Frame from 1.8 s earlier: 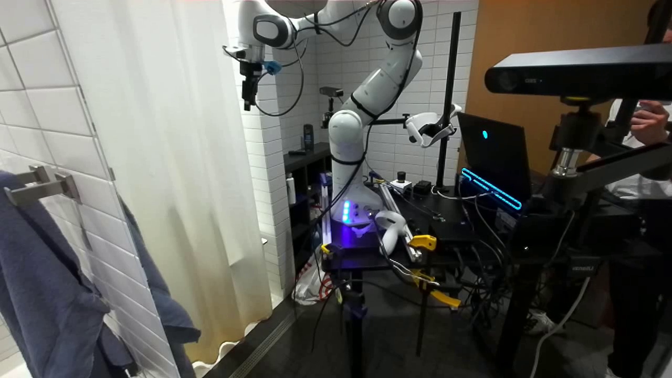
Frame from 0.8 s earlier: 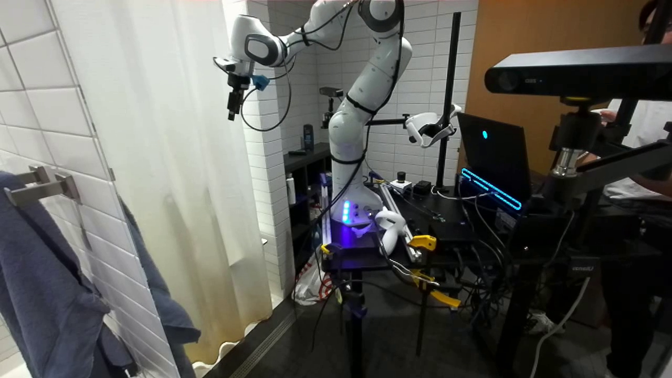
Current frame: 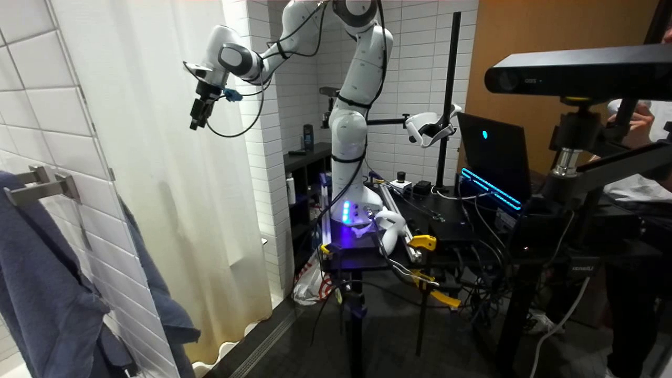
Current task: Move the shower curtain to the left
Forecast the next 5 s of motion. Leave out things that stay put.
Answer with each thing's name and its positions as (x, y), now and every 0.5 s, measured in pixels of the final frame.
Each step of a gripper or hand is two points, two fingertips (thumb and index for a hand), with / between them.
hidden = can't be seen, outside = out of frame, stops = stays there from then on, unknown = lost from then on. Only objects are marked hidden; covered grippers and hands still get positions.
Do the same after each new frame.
robot gripper: (192, 129)/(202, 126) (190, 130)/(200, 127) (186, 130)/(198, 126) (179, 130)/(194, 123) (172, 129)/(190, 120) (165, 123)/(183, 114) (159, 117)/(176, 108) (157, 119)/(174, 111) (143, 126)/(163, 119) (117, 133)/(140, 128) (105, 139)/(127, 134)
human hand: (631, 104)/(616, 114) (630, 118)/(619, 129) (628, 123)/(618, 135) (622, 114)/(613, 127) (617, 105)/(607, 120) (622, 101)/(610, 113) (624, 103)/(611, 110) (600, 111)/(595, 117) (602, 116)/(596, 123) (605, 110)/(599, 117) (615, 103)/(605, 114)

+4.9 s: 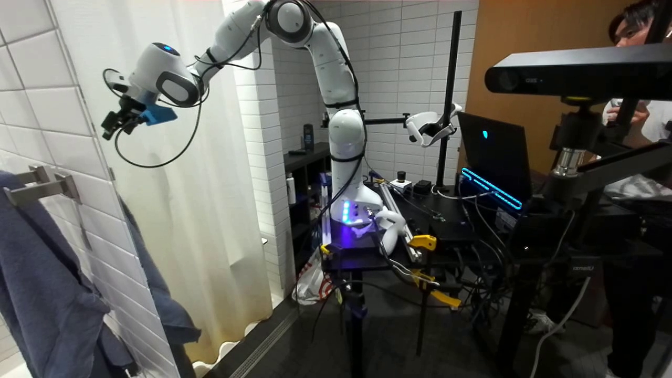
robot gripper: (105, 139)/(128, 133) (104, 141)/(127, 135) (102, 145)/(123, 140) (95, 148)/(115, 145) (84, 144)/(103, 146) (69, 142)/(90, 146) (71, 145)/(93, 146) (83, 150)/(105, 143) (97, 157)/(118, 151) (113, 157)/(132, 148) (126, 154)/(143, 145)
human hand: (616, 102)/(608, 110) (603, 107)/(596, 116) (585, 109)/(579, 117) (577, 109)/(570, 117) (592, 108)/(586, 116) (592, 113)/(587, 121) (593, 111)/(588, 119) (593, 108)/(588, 116) (593, 107)/(588, 116) (597, 112)/(591, 120) (600, 115)/(594, 122)

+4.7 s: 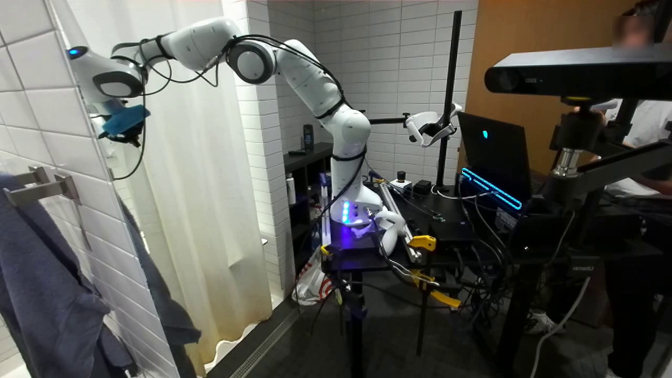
white shower curtain: (186, 166) (190, 165) (195, 164) (195, 164) (195, 164) (201, 163) (210, 163) (217, 163) (222, 162) (228, 161) (235, 161)
robot gripper: (121, 156)/(139, 146) (131, 151)/(146, 143) (141, 146)/(153, 141) (143, 145)/(154, 141) (143, 145)/(155, 141) (155, 142)/(166, 139) (171, 137)/(180, 136) (185, 133)/(193, 133) (198, 129)/(205, 132) (209, 126)/(216, 130) (217, 124)/(223, 128)
human hand: (600, 114)/(593, 122) (600, 115)/(594, 123) (601, 115)/(594, 124) (630, 118)/(623, 128) (643, 120)/(637, 131) (622, 119)/(616, 129) (609, 119)/(602, 127) (599, 118)/(591, 126) (592, 117)/(585, 125) (586, 117)/(578, 124) (579, 117)/(572, 124)

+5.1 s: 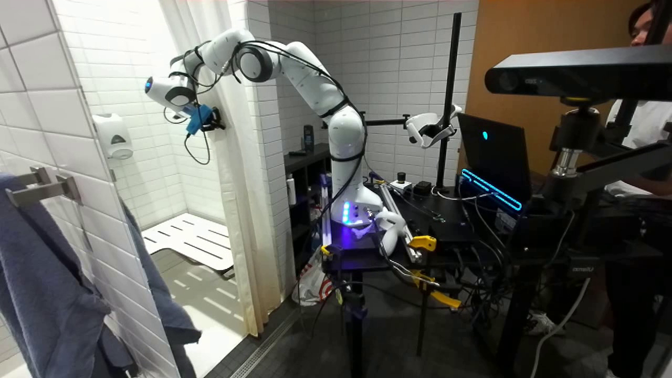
white shower curtain: (236, 161) (239, 161) (244, 160) (249, 158) (253, 158) (254, 159) (254, 159) (253, 160) (254, 160) (258, 162) (248, 161)
robot gripper: (219, 124)/(225, 128) (227, 123)/(232, 127) (233, 121)/(238, 126) (240, 119)/(245, 124) (244, 117)/(249, 122) (245, 117)/(250, 122) (245, 117)/(250, 122) (245, 117)/(250, 122) (248, 116)/(253, 121) (253, 115)/(259, 119) (237, 129)/(247, 123)
human hand: (578, 117)/(570, 124) (570, 117)/(562, 124) (562, 117)/(553, 126) (558, 118)/(550, 126) (556, 118)/(548, 126) (563, 118)/(556, 126) (564, 118)/(557, 126) (566, 117)/(558, 126) (561, 115)/(553, 124) (560, 114)/(552, 121) (586, 108)/(580, 117)

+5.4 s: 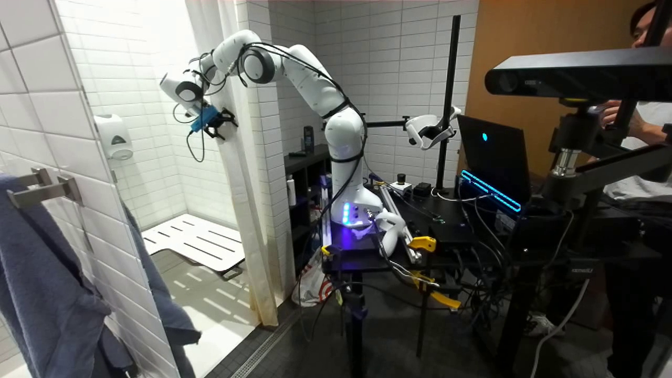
robot gripper: (225, 140)/(237, 127) (194, 140)/(214, 130) (177, 134)/(199, 125) (184, 124)/(203, 113) (198, 116)/(212, 103) (204, 113)/(214, 102) (210, 109)/(217, 100) (210, 103)/(216, 94) (208, 96)/(213, 87) (206, 90)/(211, 79) (214, 93)/(220, 85)
human hand: (607, 103)/(602, 113) outside (665, 104)/(659, 112) (652, 104)/(645, 114) (639, 104)/(631, 117) (639, 104)/(631, 117) (639, 104)/(631, 117) (646, 105)/(639, 117) (657, 107)/(651, 117) (667, 109)/(662, 117) (657, 108)/(650, 117)

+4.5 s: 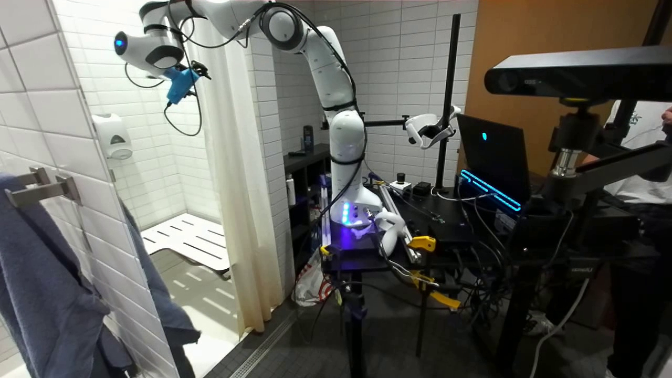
white shower curtain: (235, 163) (237, 163) (238, 163) (242, 162) (248, 161) (256, 160) (264, 158) (268, 156) (271, 155) (268, 156) (257, 159)
robot gripper: (206, 89)/(211, 79) (215, 94)/(220, 85) (224, 98)/(229, 91) (232, 101)/(237, 95) (239, 100)/(243, 95) (247, 100)/(251, 94) (256, 102)/(259, 95) (262, 103)/(265, 96) (265, 103)/(267, 97) (264, 104)/(264, 98) (250, 111)/(250, 102)
human hand: (668, 109)/(663, 117) (656, 108)/(649, 117) (644, 106)/(636, 117) (630, 105)/(621, 116) (612, 106)/(605, 116) (595, 107)/(589, 116) (579, 109)/(573, 117) (571, 110)/(564, 118) (573, 110)/(566, 118) (592, 107)/(587, 116) (604, 103)/(600, 111)

